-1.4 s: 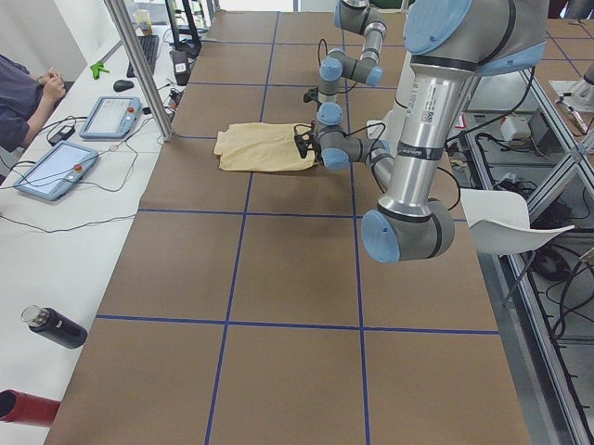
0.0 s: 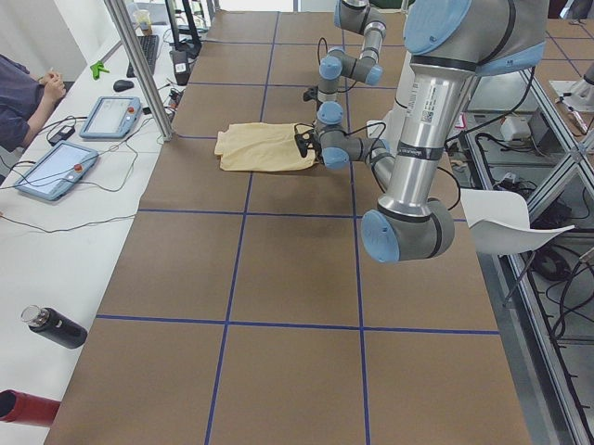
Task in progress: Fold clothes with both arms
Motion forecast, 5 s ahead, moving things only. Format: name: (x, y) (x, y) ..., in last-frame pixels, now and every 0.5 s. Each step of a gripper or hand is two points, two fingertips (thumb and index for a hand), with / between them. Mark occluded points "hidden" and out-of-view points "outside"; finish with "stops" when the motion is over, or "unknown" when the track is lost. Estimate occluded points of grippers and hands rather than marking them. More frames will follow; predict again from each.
pale yellow garment: (267, 147) (277, 148) (286, 148) (292, 148) (287, 149) (281, 151) (275, 153) stops
human hand on the left: (48, 74)/(53, 69) (48, 75)/(53, 69) (48, 75)/(53, 69) (47, 75)/(53, 70) (47, 75)/(52, 69) (33, 68)/(36, 61) (19, 61)/(19, 53) (16, 60)/(15, 52) stops
human hand on the right: (48, 79)/(58, 75) (47, 78)/(57, 74) (46, 78)/(56, 74) (45, 78)/(55, 73) (45, 79)/(55, 74) (51, 81)/(61, 78) (57, 83)/(67, 82) stops
robot's left gripper: (317, 160)/(317, 159) (331, 152)/(331, 152) (349, 151)/(348, 150) (350, 148)/(350, 148) (331, 143)/(331, 142) (302, 144)/(302, 144) (281, 148)/(280, 147) (273, 155)/(273, 154) (269, 157)/(269, 157) (269, 157)/(268, 156) (265, 163)/(261, 148)
robot's right gripper: (323, 136)/(323, 136) (328, 128)/(329, 127) (339, 125)/(339, 125) (332, 122)/(332, 122) (313, 115)/(314, 114) (293, 117)/(293, 117) (272, 117)/(273, 117) (259, 127)/(260, 126) (257, 128)/(257, 128) (256, 129)/(257, 129) (248, 126)/(256, 122)

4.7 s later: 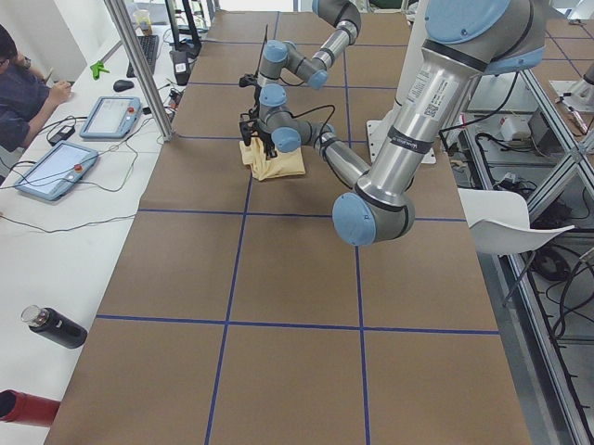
human hand on the left: (17, 62)/(14, 55) (13, 60)/(18, 52) (30, 65)/(40, 61) (46, 72)/(60, 71) (46, 78)/(59, 79) (45, 84)/(57, 86) (44, 89)/(56, 94) stops
human hand on the right: (59, 83)/(70, 83) (61, 84)/(71, 84) (63, 86)/(74, 88) (64, 87)/(76, 91) (66, 88)/(78, 91) stops
robot's left gripper: (268, 159)/(266, 154) (264, 164)/(258, 145) (265, 171)/(261, 150) (264, 175)/(262, 154) (260, 177)/(258, 156) (256, 182)/(254, 162) (254, 184)/(252, 163) (246, 180)/(247, 159) (242, 182)/(247, 160) (228, 201)/(240, 179) (209, 232)/(224, 209)
robot's right gripper: (255, 129)/(256, 128) (247, 125)/(258, 119) (258, 129)/(265, 120) (264, 135)/(262, 122) (260, 140)/(258, 126) (254, 146)/(251, 132) (249, 145)/(246, 131) (246, 133)/(245, 119) (255, 96)/(255, 84) (268, 55)/(266, 43) (278, 19)/(274, 9)

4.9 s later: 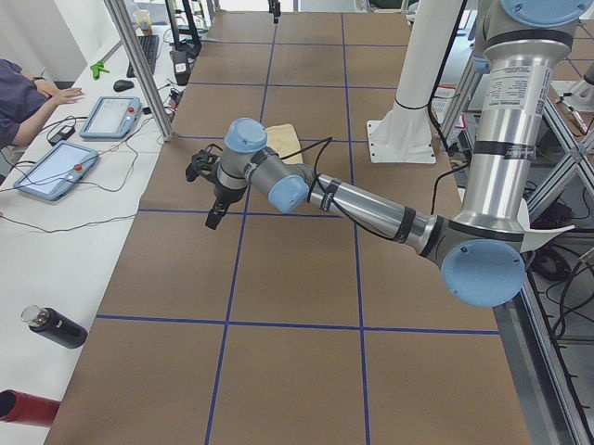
robot's left gripper: (211, 229)/(226, 206) (204, 260)/(222, 235) (207, 300)/(223, 273) (209, 335)/(225, 304) (222, 328)/(234, 295) (238, 329)/(246, 295) stops
robot's right gripper: (277, 22)/(272, 12) (290, 5)/outside (295, 4)/outside (298, 6)/outside (300, 9)/(298, 1) (301, 13)/(300, 5) stops

